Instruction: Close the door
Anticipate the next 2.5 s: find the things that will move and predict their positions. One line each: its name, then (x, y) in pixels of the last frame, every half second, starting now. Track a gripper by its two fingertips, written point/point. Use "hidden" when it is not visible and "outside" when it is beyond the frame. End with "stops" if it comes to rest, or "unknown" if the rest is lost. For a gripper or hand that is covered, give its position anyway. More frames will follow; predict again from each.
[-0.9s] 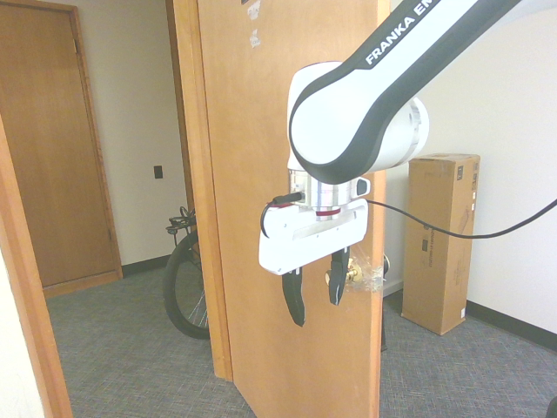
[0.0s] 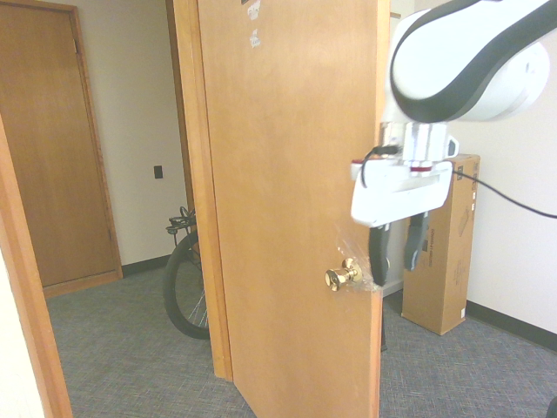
wooden door with brass knob: (296, 207) (296, 207) (296, 207) (296, 207) (281, 207) (177, 209)
robot gripper: (380, 286)/(409, 270) (428, 249)/(459, 243) (476, 212)/(509, 215) (405, 219)/(435, 229) (333, 209)/(354, 233) (162, 233)/(202, 244)

